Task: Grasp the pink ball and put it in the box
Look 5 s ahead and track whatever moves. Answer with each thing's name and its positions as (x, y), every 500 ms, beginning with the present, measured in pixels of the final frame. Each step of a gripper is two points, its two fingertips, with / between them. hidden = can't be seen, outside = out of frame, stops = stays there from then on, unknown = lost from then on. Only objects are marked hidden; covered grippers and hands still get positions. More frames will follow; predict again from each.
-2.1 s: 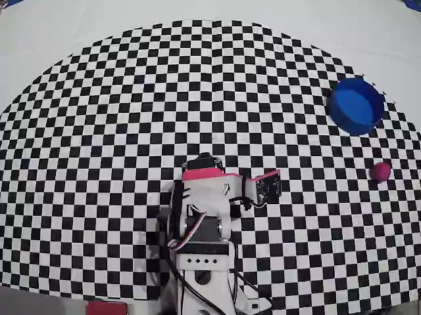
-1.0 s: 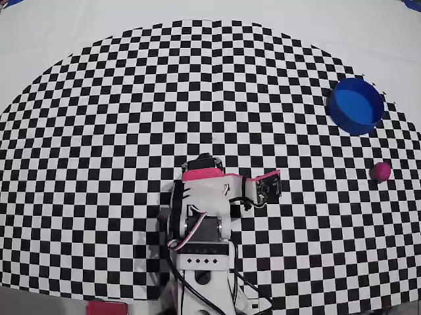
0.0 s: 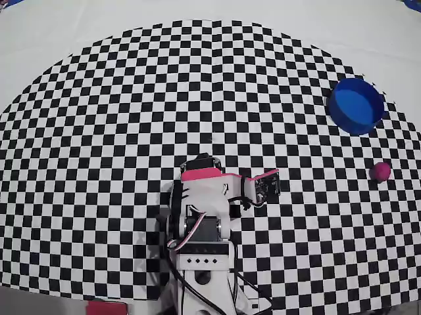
gripper: (209, 142)/(209, 142) (209, 142)/(209, 142) (209, 142)/(209, 142) (209, 142)/(209, 142) (209, 142)/(209, 142) (209, 142)/(209, 142) (209, 142)/(209, 142) (209, 142)/(209, 142) (209, 132)/(209, 132) (209, 82)/(209, 82) (217, 78)/(191, 70)

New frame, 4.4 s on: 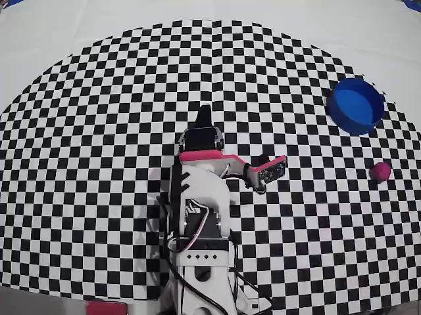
gripper: (209, 89)/(209, 88) (215, 77)/(197, 68) (220, 77)/(185, 75) (227, 78)/(192, 75) (259, 84)/(225, 77) (294, 97)/(262, 83) (317, 109)/(288, 92) (343, 128)/(316, 106) (366, 152)/(344, 126) (372, 163)/(352, 136) (374, 173)/(355, 146)

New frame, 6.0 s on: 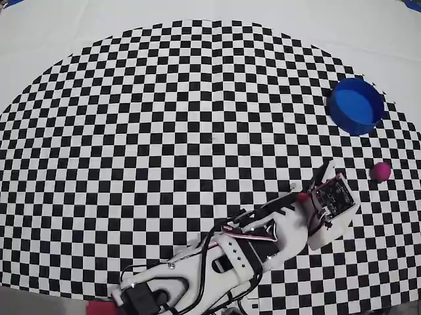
gripper: (375, 182)/(358, 155) (380, 180)/(363, 154) (384, 180)/(369, 154) (394, 175)/(379, 150) (404, 169)/(390, 145) (407, 169)/(393, 145) (406, 171)/(393, 148) (407, 170)/(394, 149) (409, 170)/(396, 149) (409, 169)/(397, 149) (412, 168)/(400, 147)

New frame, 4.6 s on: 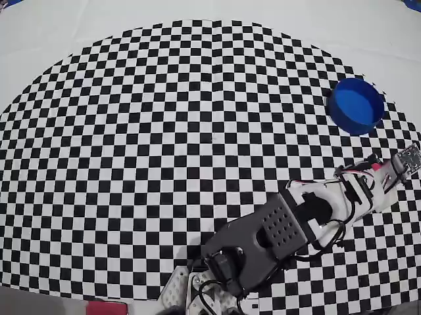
gripper: (410, 169)/(398, 149) (413, 167)/(402, 146) (415, 166)/(403, 146) (413, 167)/(401, 147) (409, 165)/(397, 146) (407, 165)/(395, 146) (408, 169)/(396, 150) (407, 170)/(396, 151) (407, 170)/(396, 150) (407, 168)/(402, 160) (407, 168)/(402, 160)

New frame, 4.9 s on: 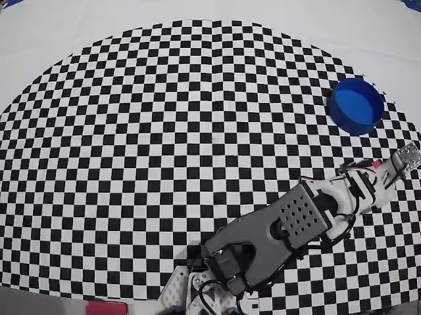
gripper: (407, 168)/(402, 160) (410, 165)/(405, 157) (415, 164)/(410, 155) (417, 161)/(412, 152) (419, 159)/(414, 150) (409, 144)/(403, 135) (391, 120)/(384, 112) (376, 105)/(368, 98) (373, 100)/(365, 93) (380, 89)/(372, 82) (384, 86)/(376, 79)

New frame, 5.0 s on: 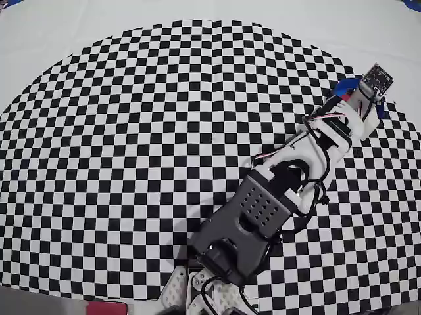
gripper: (384, 86)/(376, 79) (385, 85)/(377, 78) (386, 84)/(379, 77) (387, 83)/(380, 77) (387, 84)/(380, 77) (388, 81)/(380, 75) (388, 81)/(381, 74) (387, 83)/(370, 68) (384, 88)/(365, 72) (395, 82)/(383, 69) (379, 63)/(379, 63)

